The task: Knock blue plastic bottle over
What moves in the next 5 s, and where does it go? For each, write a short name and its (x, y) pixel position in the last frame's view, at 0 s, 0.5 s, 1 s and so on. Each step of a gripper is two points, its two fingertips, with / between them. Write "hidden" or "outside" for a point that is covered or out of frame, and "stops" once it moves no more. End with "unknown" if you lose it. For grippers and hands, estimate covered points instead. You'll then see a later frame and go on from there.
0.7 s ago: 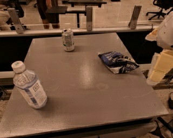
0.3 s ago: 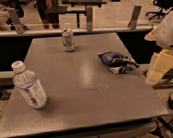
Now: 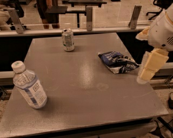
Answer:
clear plastic bottle with blue label: (31, 87) (31, 87) (31, 87) (31, 87) (31, 87) (31, 87) (31, 86) (31, 84) (39, 74) (49, 64) (58, 61)
robot gripper with yellow fingers: (141, 82)/(137, 37) (115, 86)/(112, 40) (88, 90)/(87, 45) (63, 94)/(64, 49) (42, 97)/(44, 52) (31, 98)/(32, 56) (26, 96)/(28, 66) (24, 93)/(26, 72) (33, 83)/(34, 63) (46, 73)/(45, 55) (57, 70)/(55, 54)

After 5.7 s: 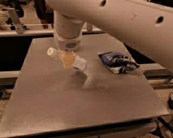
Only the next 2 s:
clear plastic bottle with blue label: (68, 60) (71, 63) (73, 67) (76, 72) (79, 80)
robot gripper with yellow fingers: (68, 69)/(67, 56) (70, 73)/(69, 59) (73, 77)/(71, 63) (76, 83)/(71, 66) (83, 93)/(71, 67)

